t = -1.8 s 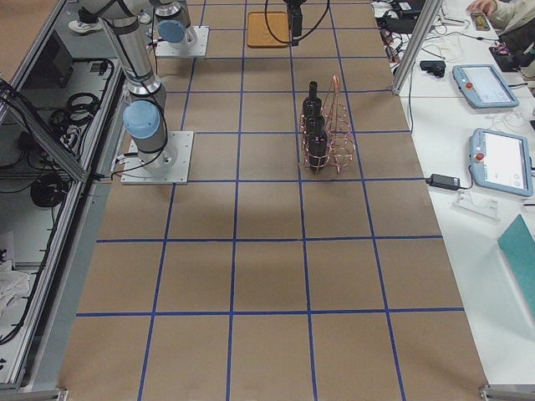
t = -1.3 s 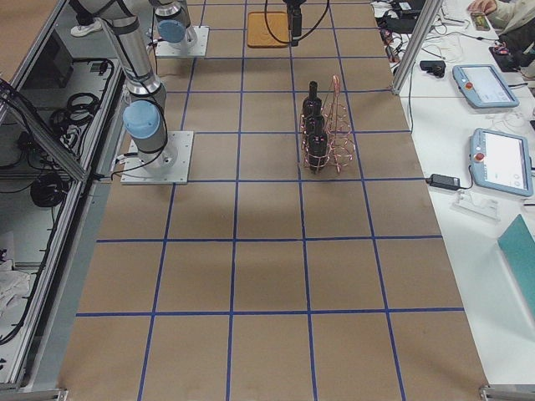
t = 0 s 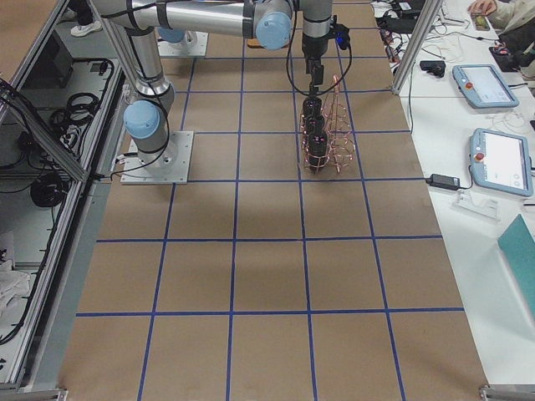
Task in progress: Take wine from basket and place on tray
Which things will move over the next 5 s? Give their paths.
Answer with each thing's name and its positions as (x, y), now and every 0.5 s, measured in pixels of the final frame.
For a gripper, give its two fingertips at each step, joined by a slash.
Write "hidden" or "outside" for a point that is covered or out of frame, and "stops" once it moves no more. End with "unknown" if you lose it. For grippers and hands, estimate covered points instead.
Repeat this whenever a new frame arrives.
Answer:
dark wine bottle: (315, 129) (315, 129) (315, 129) (315, 129) (315, 129) (315, 129) (315, 129) (309, 115) (298, 89) (287, 63) (286, 55)
robot's right gripper: (310, 71)/(315, 88) (310, 86)/(315, 103) (313, 95)/(317, 112) (316, 98)/(320, 115) (318, 101)/(321, 116) (316, 104)/(318, 116) (312, 108)/(313, 114) (315, 102)/(316, 108) (309, 64)/(310, 70) (284, 33)/(285, 38) (277, 23)/(278, 28)

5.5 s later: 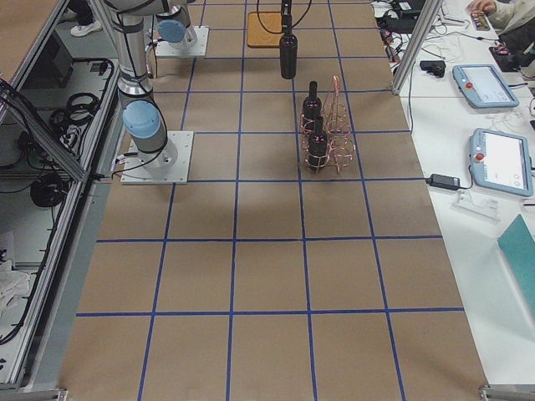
dark wine bottle: (288, 53) (288, 60) (288, 64) (288, 66) (288, 68) (288, 68) (288, 68) (288, 68) (288, 68) (288, 65) (286, 54)
robot's left gripper: outside outside outside outside outside outside outside outside/(292, 5) (293, 26)/(297, 38) (293, 38)/(294, 49) (290, 39)/(291, 44)
robot's right gripper: (284, 27)/(284, 32) (286, 38)/(285, 43) (285, 44)/(285, 48) (288, 41)/(288, 49) (305, 33)/(308, 47) (298, 44)/(303, 58) (293, 49)/(297, 64) stops

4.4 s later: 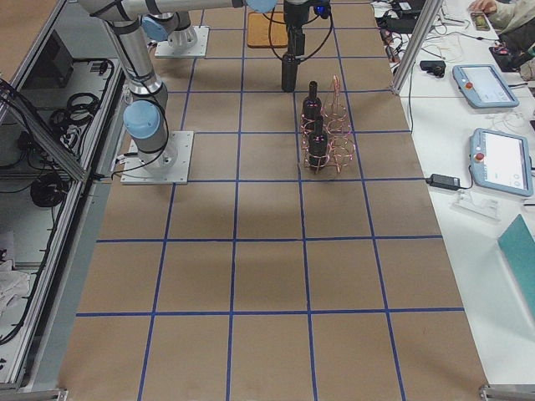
dark wine bottle: (288, 68) (287, 57) (285, 46) (278, 25) (268, 9) (266, 11) stops
robot's left gripper: (293, 36)/(295, 48) (291, 42)/(291, 47) (291, 28)/(291, 32) outside outside outside outside outside outside outside outside

